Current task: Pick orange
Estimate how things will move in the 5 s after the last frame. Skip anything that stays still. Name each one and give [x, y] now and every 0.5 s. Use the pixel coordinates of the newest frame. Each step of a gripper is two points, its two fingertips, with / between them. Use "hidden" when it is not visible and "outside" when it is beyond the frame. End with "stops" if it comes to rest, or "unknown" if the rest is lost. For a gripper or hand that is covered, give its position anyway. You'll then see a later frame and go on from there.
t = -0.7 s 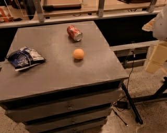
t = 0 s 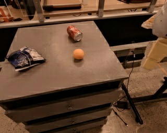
robot gripper: [142, 71]/[142, 25] [130, 68]/[132, 27] [117, 66]/[123, 29] [97, 64]/[101, 30] [85, 65]/[91, 33] [81, 65]/[88, 34] [82, 65]/[89, 35] [83, 64]/[90, 37] [82, 65]/[88, 40] [79, 65]/[83, 44] [75, 61]/[77, 48]

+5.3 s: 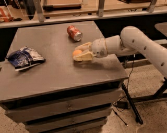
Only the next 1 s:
orange: [78, 55] [77, 47] [74, 37]
robot gripper: [74, 58]/[75, 49] [73, 51]/[74, 41] [69, 41]/[71, 30]

